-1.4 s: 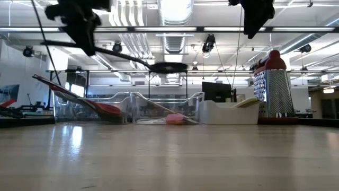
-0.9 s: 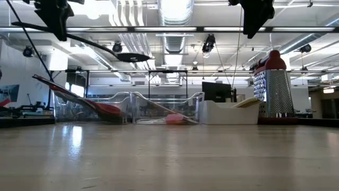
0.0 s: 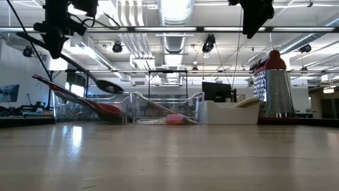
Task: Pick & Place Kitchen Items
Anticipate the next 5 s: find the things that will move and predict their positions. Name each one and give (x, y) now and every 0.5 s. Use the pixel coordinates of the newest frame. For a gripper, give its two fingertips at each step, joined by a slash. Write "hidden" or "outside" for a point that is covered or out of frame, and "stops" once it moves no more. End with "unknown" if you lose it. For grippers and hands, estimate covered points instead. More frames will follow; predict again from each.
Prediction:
black slotted spoon: (73, 64) (79, 81) (82, 95) (80, 98) stops
robot's left gripper: (56, 54)/(55, 55) (64, 69)/(61, 70) (64, 82)/(61, 83) (64, 69)/(59, 73) (94, 20)/(94, 16) outside outside outside (105, 4)/(104, 2) (97, 23)/(94, 21) (97, 38)/(95, 37)
robot's right gripper: (245, 35)/(249, 39) (243, 35)/(248, 39) (242, 35)/(246, 38) (240, 35)/(244, 38) (238, 34)/(242, 38) (237, 34)/(242, 37) (214, 15)/(218, 22) outside (188, 10)/(188, 10) (196, 24)/(196, 24) (202, 31)/(202, 31)

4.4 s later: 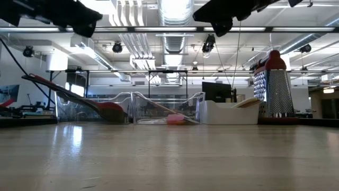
robot's left gripper: (100, 14)/(97, 12) (97, 36)/(95, 35) (95, 36)/(93, 35) (71, 53)/(68, 53) (68, 42)/(66, 41) stops
robot's right gripper: (194, 17)/(194, 17) (200, 27)/(200, 27) (208, 35)/(208, 35) (252, 37)/(252, 37) (285, 78)/(285, 78) (278, 51)/(278, 51) (269, 45)/(269, 45) stops

